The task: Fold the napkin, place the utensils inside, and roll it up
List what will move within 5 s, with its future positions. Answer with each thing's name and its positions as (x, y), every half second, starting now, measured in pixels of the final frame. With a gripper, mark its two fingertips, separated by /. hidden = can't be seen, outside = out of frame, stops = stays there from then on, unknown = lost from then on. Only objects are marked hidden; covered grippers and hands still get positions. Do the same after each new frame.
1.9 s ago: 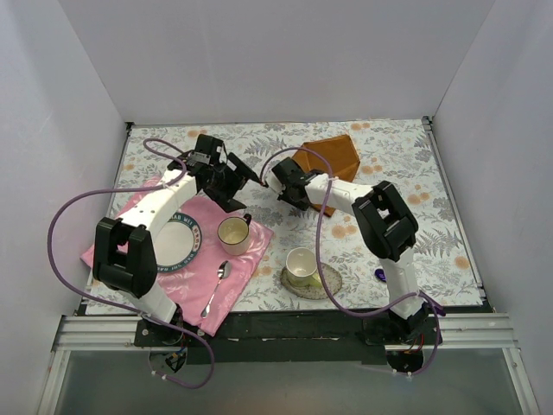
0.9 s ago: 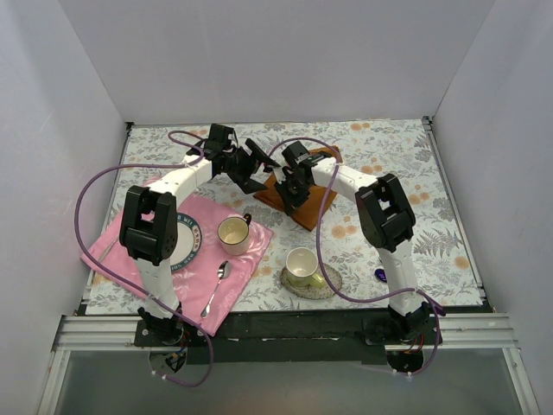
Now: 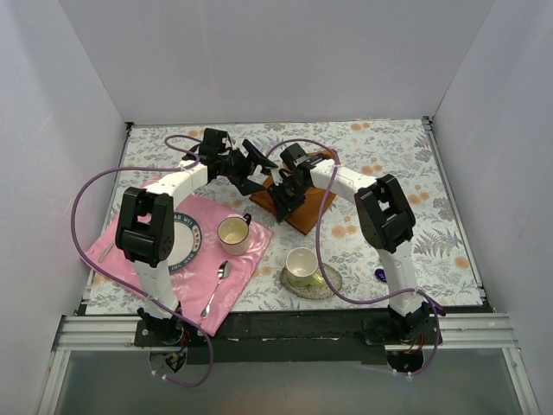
orange-brown cloth napkin: (299, 192) (305, 183) stops
robot's left gripper: (263, 188)/(274, 167) (260, 180)/(272, 157) (244, 171)/(257, 146) (230, 176)/(240, 150) (227, 178)/(235, 152) (227, 182)/(234, 155) (228, 187)/(235, 159) (236, 198)/(245, 172) (244, 199)/(253, 175) (261, 198)/(271, 178) (267, 194)/(274, 182)
robot's right gripper: (279, 219)/(285, 214) (277, 211)/(292, 197) (290, 188)/(312, 176) (304, 218)/(316, 202) (290, 212)/(297, 198) (290, 213)/(296, 199) (291, 208)/(294, 200) (287, 206)/(287, 206) stops

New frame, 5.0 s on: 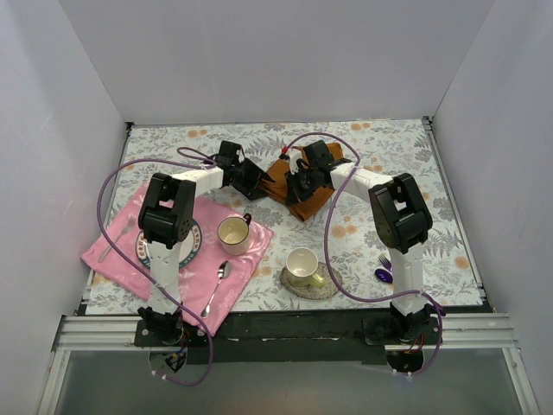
orange-brown cloth napkin: (305, 181) (305, 181) (306, 180) (306, 181) (305, 182) (302, 187) (301, 191) (300, 195) (299, 196) (299, 193) (298, 189)
robot's left gripper: (267, 194)/(274, 182) (269, 192)/(270, 191) (270, 197)/(271, 195) (270, 198)/(271, 196) (267, 198)/(269, 195) (261, 187)/(272, 173) (256, 196)/(269, 180) (255, 196)/(269, 176) (257, 187)/(267, 171) (273, 191)/(277, 185) (270, 197)/(274, 192)
robot's right gripper: (287, 203)/(287, 203) (286, 206)/(293, 201) (282, 214)/(293, 198) (285, 207)/(292, 196) (283, 199)/(283, 199) (280, 203)/(280, 203) (281, 208)/(281, 208) (278, 212)/(284, 207) (280, 215)/(295, 205) (311, 205)/(315, 204) (316, 203)/(320, 202)

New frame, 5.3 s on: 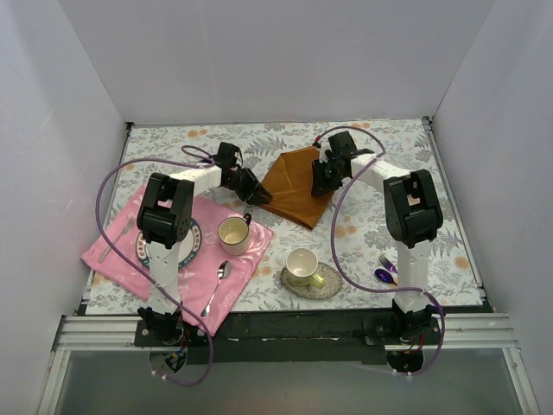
robot's left gripper: (268, 202)/(272, 197) (263, 185)/(269, 176) (263, 193)/(268, 184) (260, 190)/(264, 180) (258, 196)/(264, 181) (252, 202)/(259, 185) (252, 207)/(261, 186) (265, 212)/(273, 195) (269, 202)/(269, 201) stops
robot's right gripper: (313, 194)/(318, 193) (298, 196)/(317, 181) (285, 219)/(291, 208) (285, 217)/(289, 209) (288, 210)/(289, 209) (285, 210)/(285, 210) (283, 210)/(283, 210) (282, 210)/(282, 210) (282, 210)/(282, 210) (281, 211)/(287, 204) (281, 220)/(288, 207)

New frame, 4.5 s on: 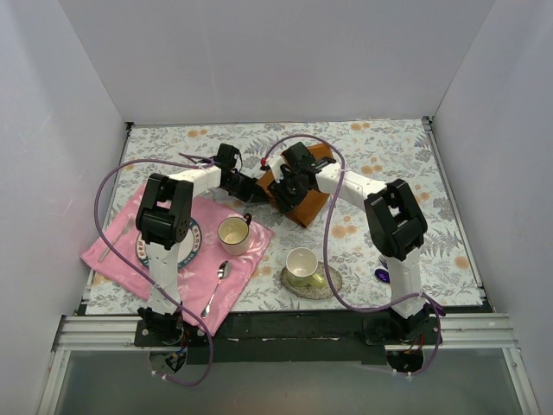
robot's left gripper: (270, 200)/(270, 199) (270, 204)/(270, 203) (269, 204)/(270, 203) (262, 205)/(269, 193) (258, 197)/(265, 183) (262, 188)/(266, 183) (276, 202)/(278, 199) (280, 202)/(281, 201) stops
robot's right gripper: (280, 211)/(287, 203) (281, 220)/(288, 207) (286, 210)/(286, 209) (280, 209)/(280, 209) (280, 208)/(280, 208) (282, 208)/(282, 208) (285, 209)/(285, 209) (285, 209)/(285, 209) (286, 209)/(286, 209) (288, 205)/(291, 206) (296, 198)/(302, 197)

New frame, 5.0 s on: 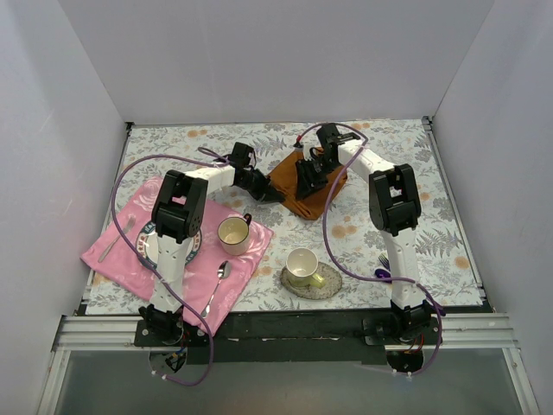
orange-brown cloth napkin: (308, 184) (308, 183) (311, 183) (314, 182) (315, 182) (314, 183) (313, 183) (317, 178) (317, 177) (314, 178) (309, 181)
robot's left gripper: (283, 199)/(284, 198) (285, 194)/(286, 193) (288, 191)/(289, 190) (292, 188)/(293, 187) (293, 189)/(293, 188) (293, 189)/(294, 188) (293, 189)/(294, 188) (293, 189)/(294, 188) (293, 188)/(293, 186) (273, 168)/(278, 158) (264, 177)/(270, 170)
robot's right gripper: (296, 198)/(302, 197) (296, 194)/(299, 193) (297, 194)/(299, 193) (297, 194)/(300, 193) (305, 187)/(313, 184) (287, 193)/(291, 190) (292, 199)/(297, 195) (291, 202)/(298, 195) (298, 195)/(298, 195) (296, 196)/(296, 196) (290, 201)/(290, 201)

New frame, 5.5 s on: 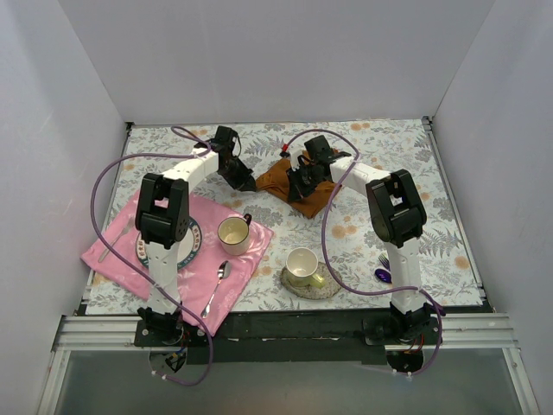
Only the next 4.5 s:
robot's left gripper: (255, 190)/(257, 189) (258, 195)/(260, 193) (264, 186)/(266, 184) (266, 181)/(269, 177) (262, 176)/(269, 169) (264, 205)/(272, 196) (275, 200)/(283, 189) (279, 197)/(281, 195) (280, 199)/(282, 197) (282, 204)/(284, 201)
robot's right gripper: (289, 201)/(289, 201) (289, 201)/(289, 201) (289, 201)/(289, 201) (289, 202)/(289, 202) (289, 201)/(289, 201) (289, 202)/(289, 202) (289, 202)/(289, 202) (289, 202)/(289, 202) (288, 206)/(293, 202) (287, 215)/(302, 203)

